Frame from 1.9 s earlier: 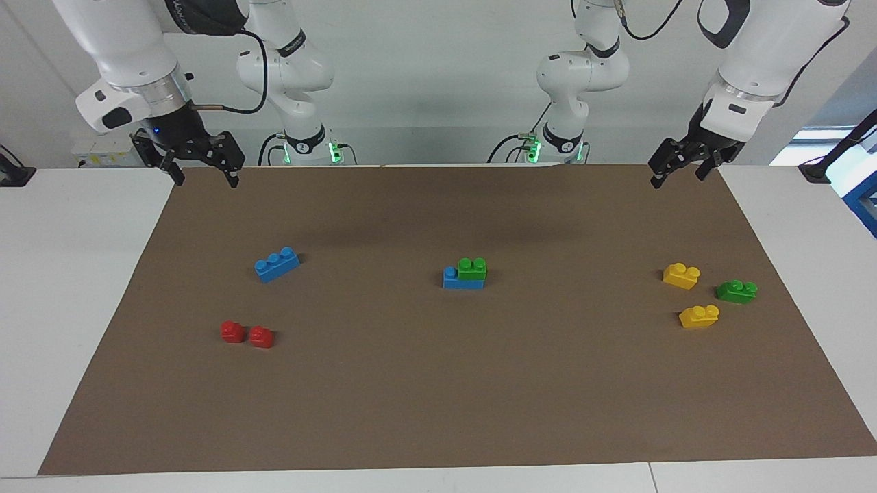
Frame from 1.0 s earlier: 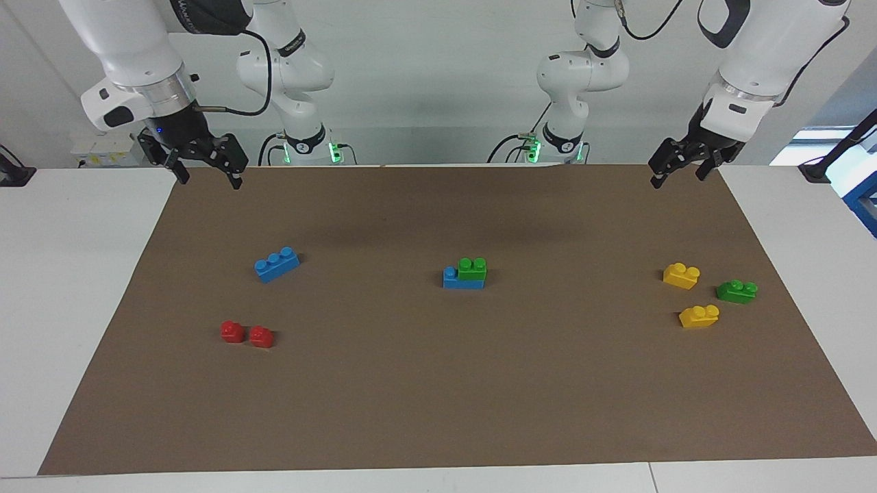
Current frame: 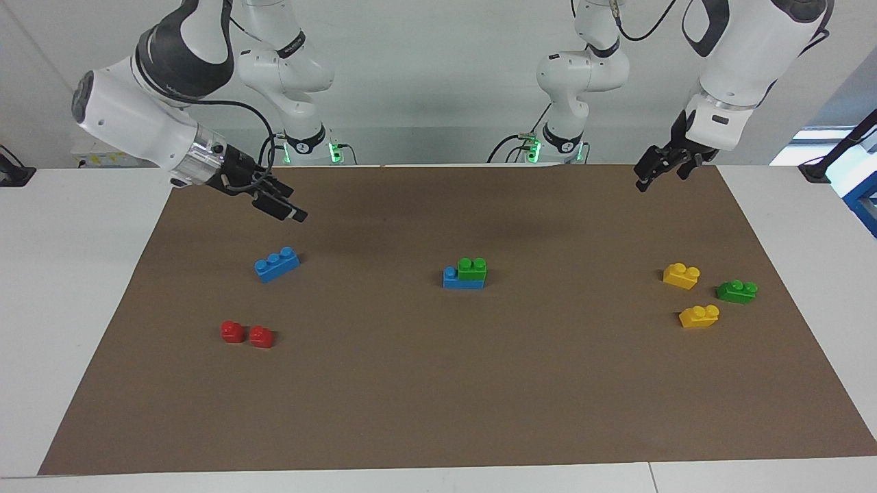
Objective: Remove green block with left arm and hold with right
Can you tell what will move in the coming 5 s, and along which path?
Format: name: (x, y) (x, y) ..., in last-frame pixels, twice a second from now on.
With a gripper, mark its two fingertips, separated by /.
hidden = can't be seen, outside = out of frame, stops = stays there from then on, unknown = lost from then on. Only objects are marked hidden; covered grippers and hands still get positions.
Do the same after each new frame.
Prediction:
robot's left gripper: (643, 187)/(681, 176) (592, 188)/(620, 167) (558, 207)/(565, 179) (532, 232)/(529, 204) (516, 258)/(509, 227) (503, 270)/(493, 238) (494, 282)/(485, 250) (493, 288)/(483, 256) (492, 290)/(482, 257) (489, 288)/(479, 257) (483, 287)/(473, 256)
robot's right gripper: (291, 195)/(304, 217) (320, 205)/(327, 233) (364, 217)/(368, 249) (400, 228)/(403, 261) (404, 229)/(406, 262) (410, 239)/(412, 271) (422, 251)/(424, 281) (436, 251)/(437, 282) (444, 256)/(446, 287) (448, 259)/(450, 289) (451, 261)/(452, 291)

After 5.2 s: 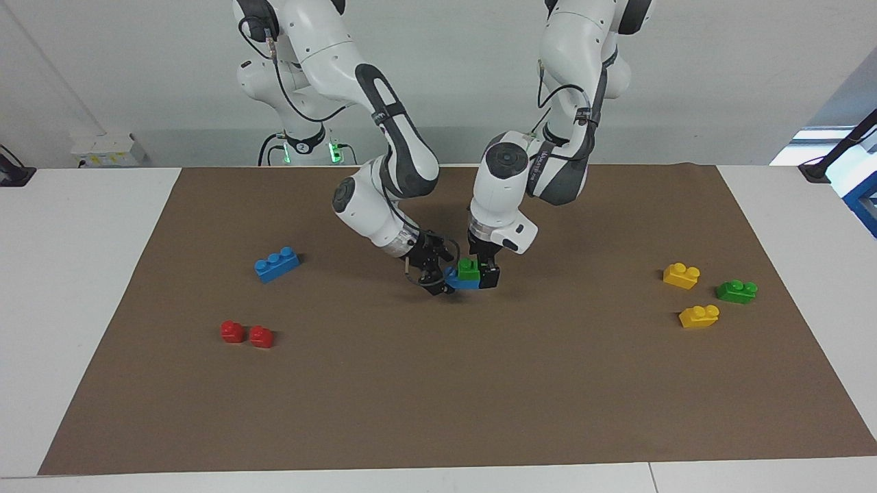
green block: (473, 268) (473, 268) (473, 267) (472, 267) (472, 266) (476, 260) (497, 244) (568, 238) (625, 253) (630, 273) (635, 293)
long blue block: (463, 279) (463, 279) (464, 277) (464, 277) (463, 278) (464, 279) (462, 280) (418, 285) (353, 291) (330, 292) (306, 293)
robot's left gripper: (483, 287)/(474, 256) (484, 287)/(474, 255) (484, 287)/(474, 256) (482, 285)/(474, 257) (477, 277)/(474, 265) (483, 272)/(480, 260) (514, 248)/(511, 235) (588, 251)/(588, 238) (640, 265)/(640, 254) (645, 288)/(646, 277) (641, 306)/(642, 295)
robot's right gripper: (451, 261)/(452, 291) (457, 270)/(458, 284) (458, 271)/(458, 282) (457, 272)/(458, 283) (457, 273)/(458, 284) (457, 274)/(458, 285) (457, 275)/(457, 286) (406, 286)/(407, 297) (335, 289)/(336, 301) (297, 290)/(299, 301) (296, 291)/(297, 302)

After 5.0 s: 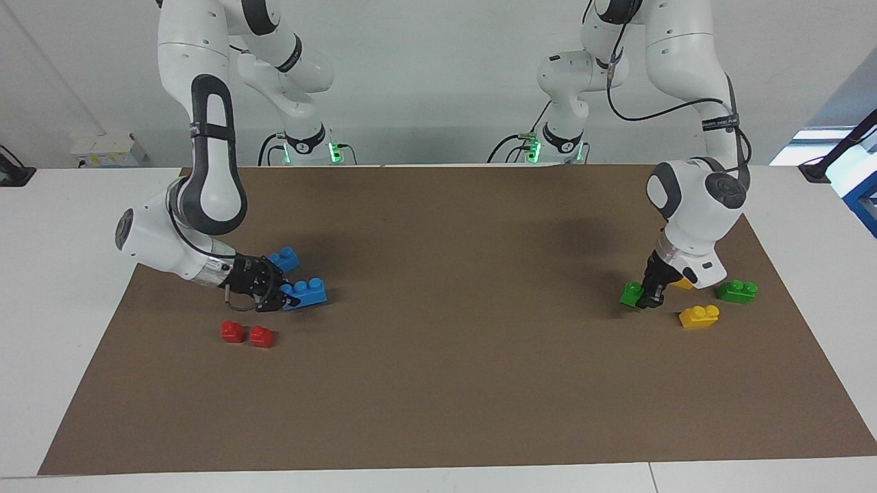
robot's left gripper: (642, 307)/(643, 296) (647, 309)/(648, 298) (649, 310)/(650, 299) (653, 313)/(656, 285) (672, 283)/(677, 253) (685, 239)/(708, 217) (677, 196)/(715, 186) (659, 193)/(704, 188) (669, 195)/(714, 192) (664, 188)/(709, 185) (660, 187)/(703, 182)
robot's right gripper: (296, 292)/(298, 303) (299, 297)/(301, 308) (302, 298)/(303, 309) (301, 293)/(304, 316) (303, 277)/(307, 306) (293, 268)/(306, 294) (274, 269)/(297, 289) (252, 265)/(286, 278) (235, 235)/(279, 238) (217, 223)/(266, 216) (202, 196)/(253, 191)

